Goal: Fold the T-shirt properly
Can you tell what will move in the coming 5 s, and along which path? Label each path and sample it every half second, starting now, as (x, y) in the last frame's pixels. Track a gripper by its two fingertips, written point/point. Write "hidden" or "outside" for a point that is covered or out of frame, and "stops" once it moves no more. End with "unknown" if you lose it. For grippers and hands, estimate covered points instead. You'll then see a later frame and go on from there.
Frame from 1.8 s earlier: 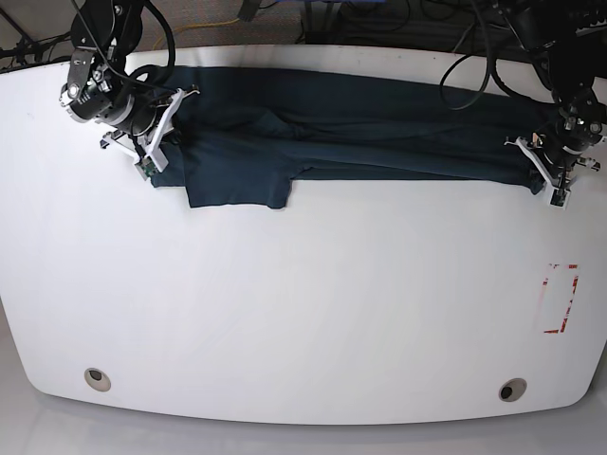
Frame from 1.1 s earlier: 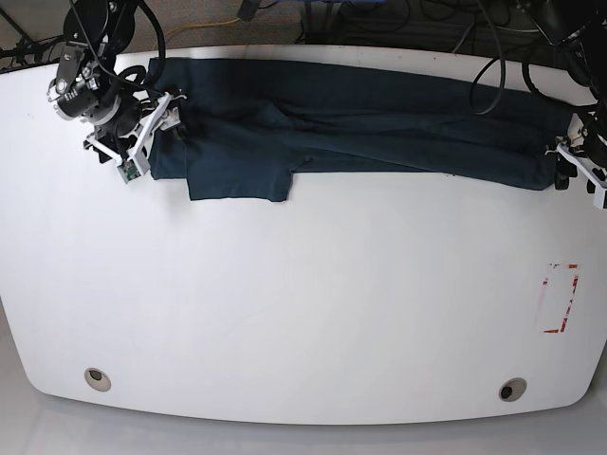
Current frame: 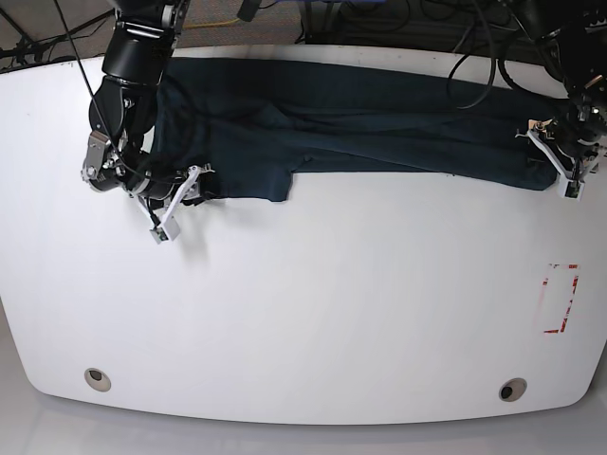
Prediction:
dark blue T-shirt: (341, 125) (341, 125) (344, 122) (345, 121) (345, 121) (351, 127) (356, 130) stops
robot's left gripper: (561, 178)/(534, 172) (560, 178)/(533, 172) (552, 179)/(525, 172) (553, 179)/(526, 173) (581, 183)/(555, 182) (577, 165)/(554, 167) (574, 154)/(551, 157) (587, 174)/(561, 175) (576, 201)/(552, 204) (559, 203)/(535, 204) (568, 191)/(544, 192)
robot's right gripper: (217, 198)/(197, 202) (204, 201)/(203, 201) (202, 143)/(201, 143) (184, 115)/(172, 119) (183, 118)/(157, 128) (232, 112)/(207, 121) (243, 117)/(217, 128) (244, 118)/(218, 128) (243, 118)/(217, 128) (240, 119)/(214, 128) (239, 119)/(213, 129)

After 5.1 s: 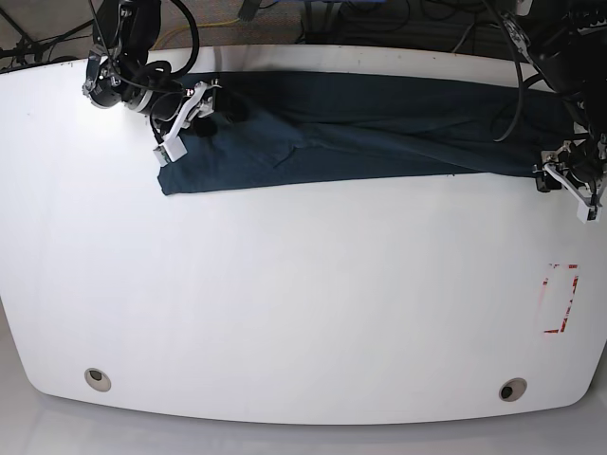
dark blue T-shirt: (356, 129) (359, 128) (360, 122) (358, 115) (358, 114) (356, 113) (351, 124) (342, 133) stops
robot's left gripper: (568, 191)/(544, 192) (559, 189)/(557, 189) (576, 170)/(574, 169) (592, 136)/(569, 135) outside/(582, 140) (580, 112)/(552, 111) (565, 129)/(536, 129) (557, 142)/(528, 140) (577, 147)/(549, 147) (580, 155)/(551, 156) (564, 152)/(536, 153)
robot's right gripper: (240, 119)/(213, 128) (243, 120)/(217, 128) (244, 120)/(219, 128) (246, 125)/(222, 131) (246, 123)/(221, 130) (241, 121)/(217, 129) (255, 128)/(228, 143) (238, 143)/(209, 156) (232, 150)/(204, 163) stops

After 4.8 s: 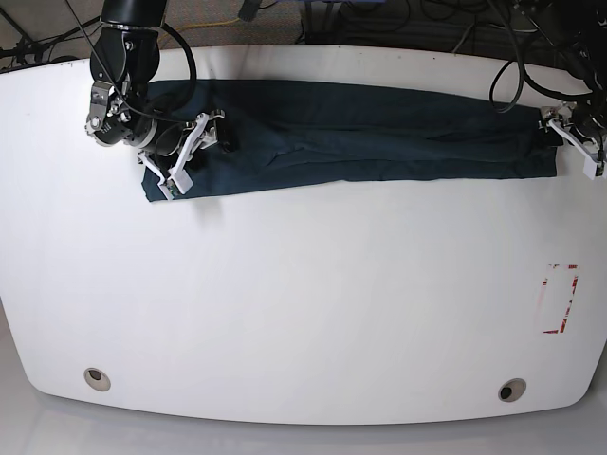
dark blue T-shirt: (340, 136) (340, 136) (333, 137) (315, 141) (297, 145) (290, 147) (289, 146) (288, 146) (288, 146) (281, 152) (274, 159)
robot's left gripper: (574, 146)/(546, 148) (553, 153)/(535, 152) (547, 178)/(544, 177) (435, 193)/(432, 190) (374, 195)/(371, 192) (349, 196)/(328, 172) (423, 203)/(402, 189) (451, 175)/(431, 163) (448, 171)/(429, 159) (445, 172)/(425, 160) (384, 168)/(365, 155)
robot's right gripper: (232, 151)/(203, 163) (232, 151)/(204, 163) (232, 151)/(204, 164) (232, 152)/(203, 164) (231, 153)/(202, 166) (231, 154)/(202, 167) (195, 183)/(166, 191) (132, 170)/(113, 165) (174, 159)/(157, 154) (180, 159)/(179, 159) (203, 179)/(201, 179)

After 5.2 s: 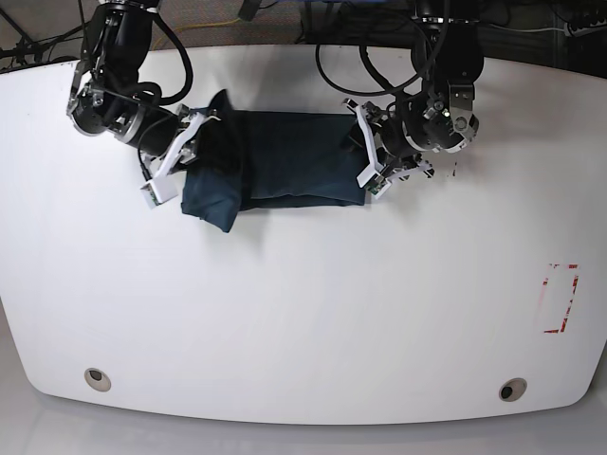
dark blue T-shirt: (272, 160) (284, 167) (283, 159) (283, 157) (283, 156) (281, 159) (287, 172) (316, 191) (353, 206) (358, 208) (480, 214)
robot's left gripper: (365, 169)/(347, 155) (357, 169)/(338, 155) (357, 169)/(338, 156) (424, 207)/(402, 196) (381, 203)/(362, 186) (328, 170)/(312, 150) (343, 205)/(329, 188) (364, 260)/(349, 242) (379, 247)/(363, 228) (366, 217)/(342, 201) (488, 222)/(462, 214)
robot's right gripper: (234, 173)/(231, 174) (274, 182)/(272, 183) (330, 164)/(297, 187) (302, 177)/(269, 200) (242, 216)/(227, 222) (217, 219)/(207, 224) (207, 188)/(197, 194) (273, 156)/(264, 164) (338, 161)/(329, 170) (285, 187)/(276, 196) (229, 202)/(218, 209)

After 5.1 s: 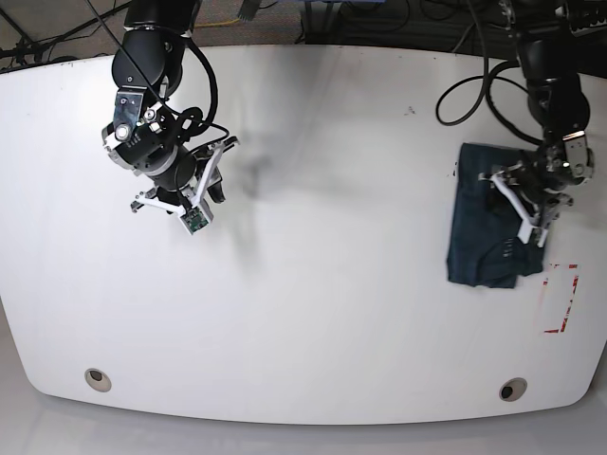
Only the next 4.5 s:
dark blue T-shirt: (501, 215) (593, 159) (604, 147) stops
robot's left gripper: (512, 216)/(486, 210) outside/(590, 157) outside/(592, 189) (500, 203)/(477, 195) (458, 136)/(434, 128) (434, 32)/(411, 25) outside outside outside (429, 0)/(412, 0)
robot's right gripper: (223, 202)/(212, 209) (222, 201)/(211, 208) (212, 214)/(200, 221) (178, 220)/(167, 225) (154, 149)/(143, 152) (167, 61)/(156, 64) outside outside outside (212, 12)/(203, 12)

